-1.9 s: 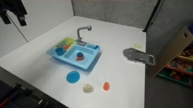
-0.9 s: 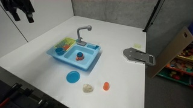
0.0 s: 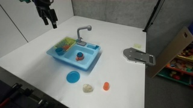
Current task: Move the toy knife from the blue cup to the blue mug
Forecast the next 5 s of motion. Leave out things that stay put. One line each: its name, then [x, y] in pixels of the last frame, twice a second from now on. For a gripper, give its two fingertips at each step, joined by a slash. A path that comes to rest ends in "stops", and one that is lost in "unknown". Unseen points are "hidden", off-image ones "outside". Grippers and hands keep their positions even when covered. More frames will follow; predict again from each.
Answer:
gripper: [55, 28]/[48, 25] [65, 35]/[59, 31] [74, 45]/[70, 40] [78, 51]/[74, 45] [79, 53]/[75, 47] [83, 56]/[79, 49] [83, 57]/[80, 51] [83, 57]/[80, 51] [82, 58]/[80, 51] stops

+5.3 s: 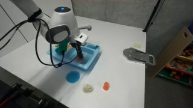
blue toy knife: hidden hidden [80, 56] [80, 55] [80, 53] [79, 49] [77, 46] [71, 42] [63, 39] [57, 41] [56, 44]
gripper: [81, 58]/[80, 50] [81, 57]/[79, 49] [81, 56]/[80, 51] [81, 54]/[81, 53] [80, 51]/[80, 50] [79, 48]/[79, 48] [77, 45]/[77, 44] [72, 40]/[72, 39] [62, 35]/[62, 35] [57, 38]/[56, 38] [56, 41]/[56, 41]

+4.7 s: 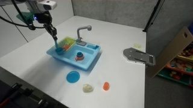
blue toy knife: [56, 43] [56, 44] [57, 45] [58, 46] [59, 47] [60, 47] stops
gripper: [56, 40]/[56, 40] [57, 41]/[56, 41] [58, 42]/[58, 42] [58, 44]/[58, 43] [58, 46]/[58, 46] [60, 47]/[60, 46] [62, 47]/[58, 45] [62, 46]/[56, 43] [62, 44]/[56, 40] [65, 35]/[59, 31] [61, 21]/[52, 18]

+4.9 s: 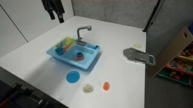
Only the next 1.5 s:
gripper: [62, 23]/[54, 20] [53, 6]/[44, 4] outside outside

